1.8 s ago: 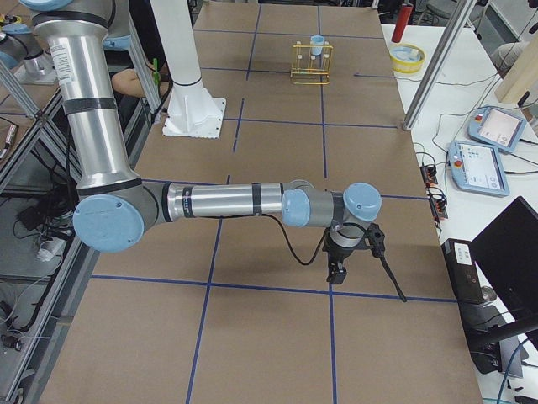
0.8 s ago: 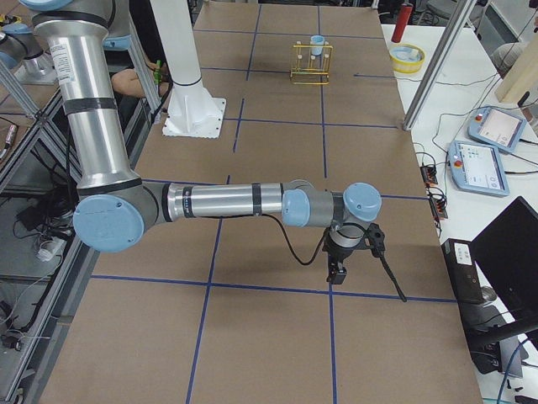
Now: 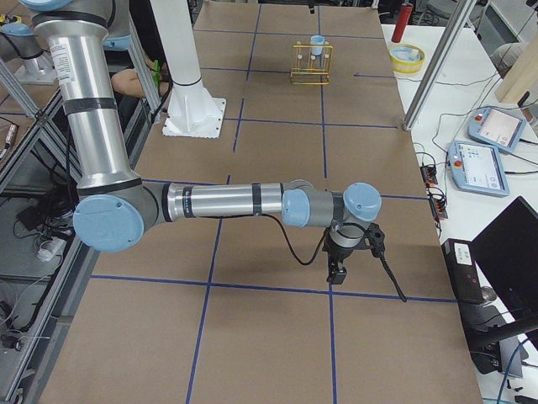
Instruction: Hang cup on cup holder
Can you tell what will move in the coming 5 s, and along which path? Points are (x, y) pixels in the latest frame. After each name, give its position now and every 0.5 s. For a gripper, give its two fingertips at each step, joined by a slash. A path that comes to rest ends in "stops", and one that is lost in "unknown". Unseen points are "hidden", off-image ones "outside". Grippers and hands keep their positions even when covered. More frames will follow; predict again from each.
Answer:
robot's left gripper: (310, 8)/(310, 17) (302, 17)/(302, 26) (301, 27)/(304, 37) (305, 33)/(308, 41) (310, 36)/(314, 44) (313, 36)/(318, 43) (314, 39)/(318, 47) (314, 43)/(318, 51) (314, 44)/(318, 52) stops

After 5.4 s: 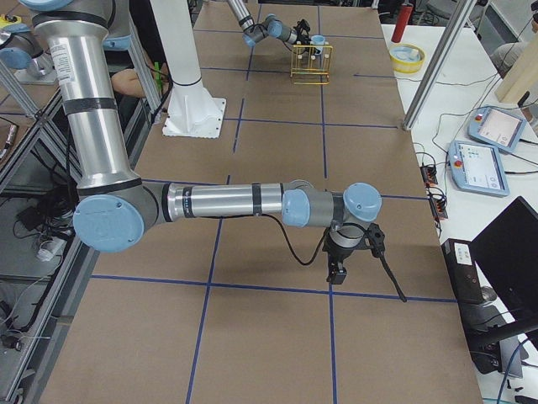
light blue cup: (317, 45) (318, 44) (320, 31) (317, 18) (311, 8) (305, 3) (300, 5) (296, 7) (295, 10) (295, 12) (296, 18)
robot's left gripper: (314, 47)/(318, 55) (316, 47)/(319, 54) (321, 37)/(324, 42) (315, 24)/(317, 29) (310, 15)/(312, 14) (304, 14)/(307, 4) (299, 17)/(304, 4) (296, 18)/(302, 5) (295, 16)/(299, 5) (296, 16)/(298, 8) (298, 22)/(300, 15)

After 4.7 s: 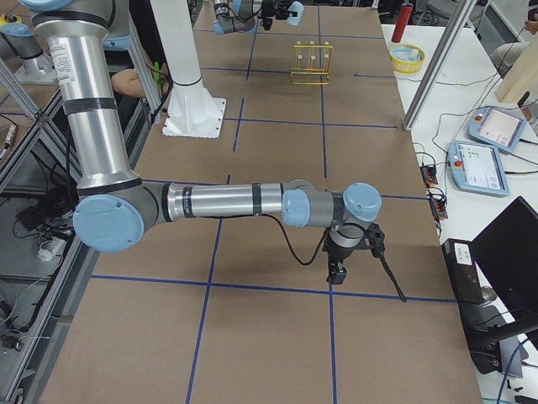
light blue cup: (295, 13) (296, 20) (298, 24) (299, 26) (300, 28) (302, 30) (304, 32) stops
robot's left gripper: (297, 17)/(299, 10) (298, 24)/(300, 18) (298, 29)/(300, 22) (299, 30)/(301, 23) (303, 32)/(305, 25) (307, 34)/(308, 26) (307, 37)/(309, 29) stops

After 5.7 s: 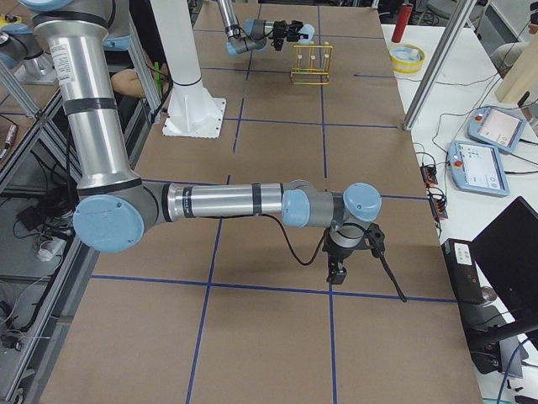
light blue cup: (306, 35) (304, 40) (301, 45) (299, 50) stops
robot's left gripper: (307, 39)/(309, 32) (306, 40)/(309, 31) (305, 38)/(309, 28) (305, 25)/(311, 10) (306, 18)/outside (312, 11)/outside (314, 6)/outside outside outside outside outside

